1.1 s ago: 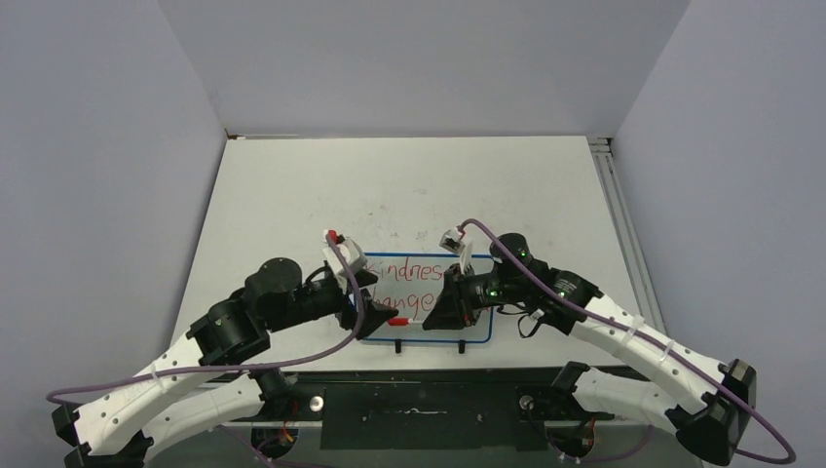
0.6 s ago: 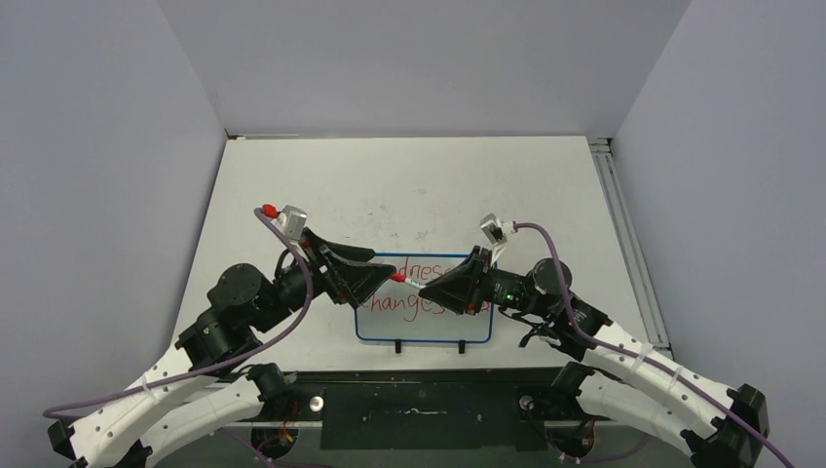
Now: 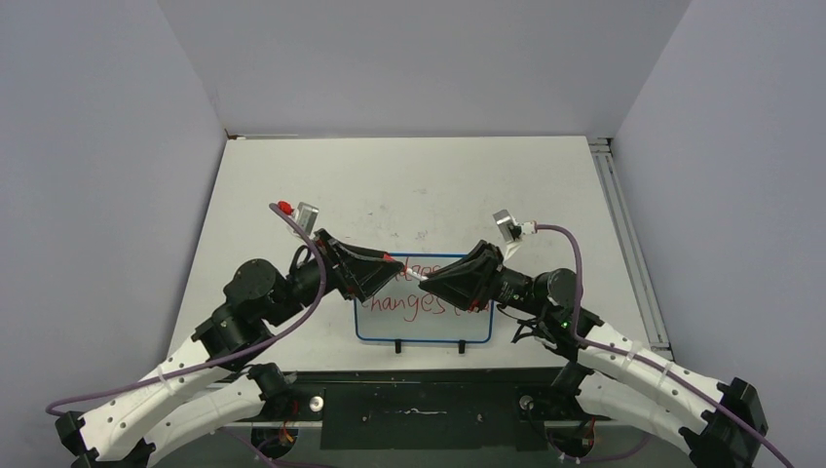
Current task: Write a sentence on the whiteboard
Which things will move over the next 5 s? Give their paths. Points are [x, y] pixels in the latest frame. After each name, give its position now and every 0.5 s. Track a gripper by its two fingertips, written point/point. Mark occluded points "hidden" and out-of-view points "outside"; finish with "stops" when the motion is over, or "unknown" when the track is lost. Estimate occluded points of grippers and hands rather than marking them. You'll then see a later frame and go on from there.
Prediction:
white marker with red cap: [414, 273] [418, 275] [418, 277] [419, 274] [418, 272] [417, 270] [436, 239] [460, 198] [530, 211] [531, 265] [528, 271]
robot's left gripper: [389, 253]/[402, 262] [393, 252]/[396, 254] [396, 254]/[397, 255] [399, 251]/[401, 253] [398, 251]/[399, 252] [398, 249]/[400, 251] [395, 251]/[404, 259] [343, 217]/[372, 227] [296, 228]/[331, 229] [277, 236]/[317, 235] [276, 237]/[315, 236]
robot's right gripper: [421, 282]/[421, 279] [419, 282]/[419, 278] [420, 282]/[420, 278] [421, 278]/[421, 275] [419, 276]/[418, 273] [416, 273]/[416, 270] [417, 256]/[418, 252] [459, 205]/[464, 203] [526, 203]/[532, 204] [525, 261]/[529, 263] [525, 270]/[529, 272]

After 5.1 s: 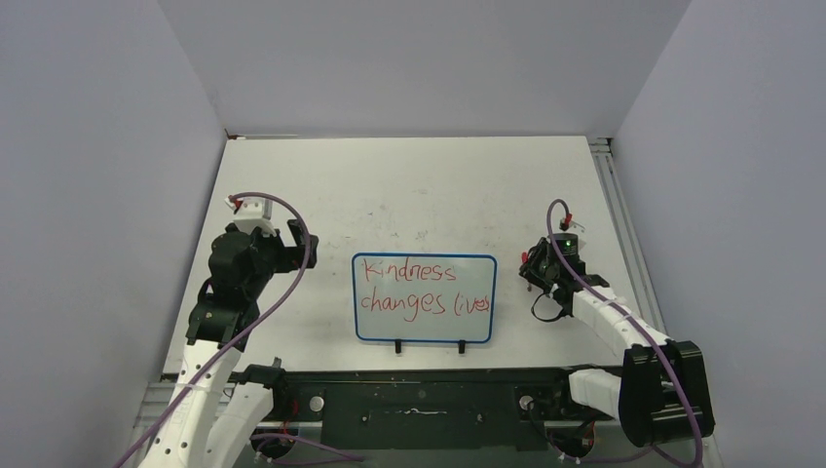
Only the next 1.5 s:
robot's left gripper: [276, 238]/[315, 237] [266, 238]/[307, 234] [243, 239]/[285, 229] [241, 239]/[284, 228]
robot's right gripper: [523, 268]/[532, 273] [527, 258]/[548, 266] [548, 225]/[588, 234] [553, 223]/[596, 234]

